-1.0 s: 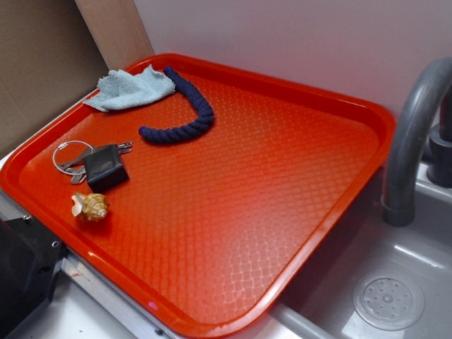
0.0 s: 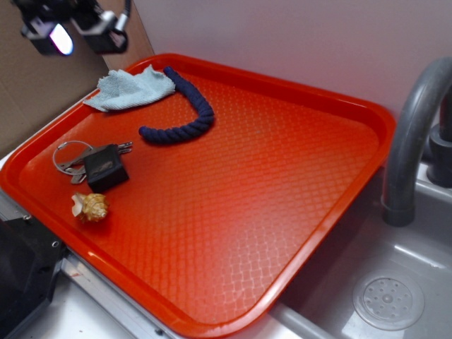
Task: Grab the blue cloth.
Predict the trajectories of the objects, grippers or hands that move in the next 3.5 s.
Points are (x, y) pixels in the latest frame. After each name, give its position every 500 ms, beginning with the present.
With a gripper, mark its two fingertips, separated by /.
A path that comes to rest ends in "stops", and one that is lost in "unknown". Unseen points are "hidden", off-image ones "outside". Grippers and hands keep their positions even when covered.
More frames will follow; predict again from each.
light blue cloth: (131, 90) (131, 90) (131, 90) (131, 90) (131, 88) (119, 88) (97, 91) (76, 95)
dark blue rope: (184, 110) (184, 110) (184, 110) (184, 110) (186, 106) (186, 100) (185, 96) (184, 91)
robot's right gripper: (66, 44)/(109, 44) (93, 82)/(137, 71) (93, 81)/(137, 71) (118, 93)/(159, 85) (137, 88)/(174, 84) (137, 80)/(165, 76) (142, 76)/(155, 74) (116, 75)/(127, 71)

